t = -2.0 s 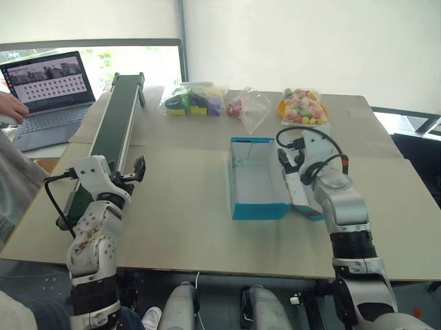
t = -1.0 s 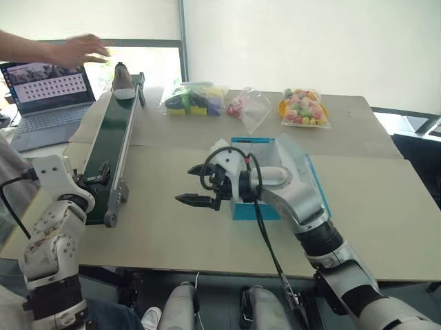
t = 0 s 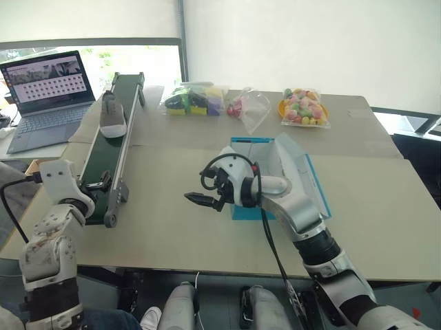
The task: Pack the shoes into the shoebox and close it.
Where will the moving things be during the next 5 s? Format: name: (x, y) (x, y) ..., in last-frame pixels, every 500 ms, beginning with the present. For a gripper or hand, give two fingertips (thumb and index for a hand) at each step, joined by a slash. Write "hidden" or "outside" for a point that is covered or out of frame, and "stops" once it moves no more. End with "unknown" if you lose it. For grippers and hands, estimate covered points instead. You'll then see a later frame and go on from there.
grey shoe with white sole: (112, 115) (105, 138) (100, 158) (104, 162) (122, 150) (167, 135) (218, 135) (217, 136) (264, 122) (271, 168) (263, 171)
left gripper: (73, 179)/(108, 172) (80, 177)/(113, 172) (83, 176)/(111, 172) (90, 175)/(107, 172) (109, 164)/(125, 160) (153, 150)/(167, 147) (201, 151)/(214, 149) (202, 151)/(214, 151) (201, 157)/(216, 162) (206, 161)/(220, 165) (204, 160)/(219, 164)
right gripper: (184, 195)/(199, 173) (185, 192)/(201, 172) (186, 193)/(203, 172) (187, 189)/(205, 169) (192, 165)/(205, 152) (199, 132)/(207, 128) (199, 125)/(212, 123) (205, 129)/(215, 126) (255, 119)/(265, 115) (262, 166)/(269, 159) (247, 168)/(256, 162)

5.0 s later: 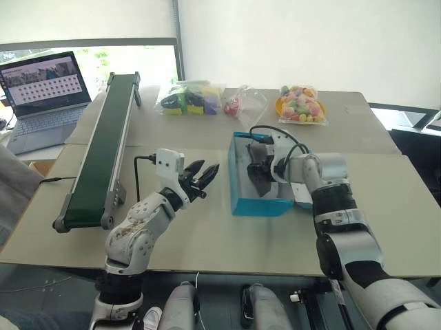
grey shoe with white sole: (263, 171) (263, 146) (267, 172) (270, 171) (270, 171) (271, 172) stops
grey shoe with white sole: hidden (39, 107) (30, 101) (38, 107) (106, 71) (122, 89) (116, 106) (111, 124) (104, 147) (103, 165) (130, 145)
blue shoebox with hinged lid: (275, 174) (276, 175) (279, 175) (282, 176) (281, 176) (283, 177) stops
left gripper: (204, 160)/(219, 164) (203, 160)/(218, 164) (200, 158)/(215, 162) (192, 157)/(206, 161) (148, 154)/(165, 154) (88, 170)/(115, 164) (85, 179)/(115, 172) (80, 184)/(112, 177) (79, 180)/(110, 175) (94, 177)/(121, 174) (125, 159)/(143, 156)
right gripper: (247, 168)/(256, 162) (246, 144)/(254, 138) (251, 169)/(260, 161) (253, 156)/(269, 147) (242, 136)/(263, 125) (213, 180)/(231, 161) (209, 189)/(226, 169) (207, 194)/(223, 173) (207, 193)/(224, 173) (208, 189)/(225, 169) (206, 172)/(223, 156)
human hand: outside (45, 100)/(61, 104) (34, 95)/(51, 99) (42, 101)/(57, 105) (102, 61)/(115, 61) (110, 66)/(114, 60) outside outside outside outside outside

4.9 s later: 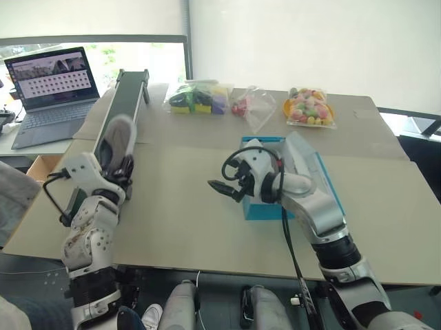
grey shoe with white sole: (116, 146) (185, 140) (192, 142) (193, 143) (223, 110) (252, 145) (260, 172) (260, 181) (259, 186) stops
left gripper: (112, 160)/(130, 156) (176, 155)/(194, 154) (185, 157)/(203, 157) (186, 158)/(203, 158) (186, 162)/(209, 165) (192, 167)/(215, 171) (195, 173)/(217, 176) (194, 175)/(217, 179) (201, 177)/(224, 183) (217, 180)/(238, 191) (234, 184)/(252, 199)
right gripper: (207, 181)/(226, 162) (202, 135)/(210, 132) (197, 138)/(207, 134) (202, 138)/(211, 135) (233, 106)/(241, 103) (259, 136)/(267, 131) (263, 164)/(270, 157) (256, 166)/(263, 159) (258, 159)/(263, 154) (282, 191)/(287, 188) (306, 224)/(311, 221)

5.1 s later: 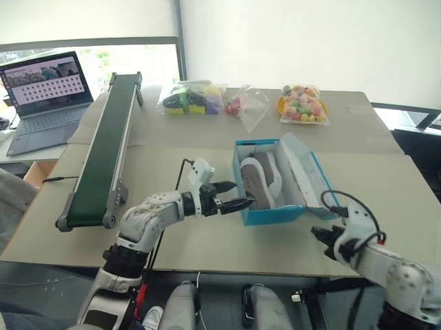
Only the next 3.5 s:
blue shoebox with hinged lid: (284, 181) (286, 176) (288, 170) (257, 172) (248, 174) (248, 178) (249, 181) (249, 183)
left gripper: (237, 184)/(254, 200) (227, 180)/(242, 202) (220, 178)/(234, 203) (219, 177)/(231, 204) (213, 179)/(228, 205) (201, 181)/(218, 205) (194, 181)/(212, 205) (190, 179)/(210, 201)
right gripper: (311, 230)/(316, 228) (317, 200)/(319, 195) (328, 180)/(331, 177) (304, 150)/(306, 145) (251, 146)/(258, 160) (232, 150)/(238, 166) (230, 162)/(233, 172) (229, 166)/(232, 173)

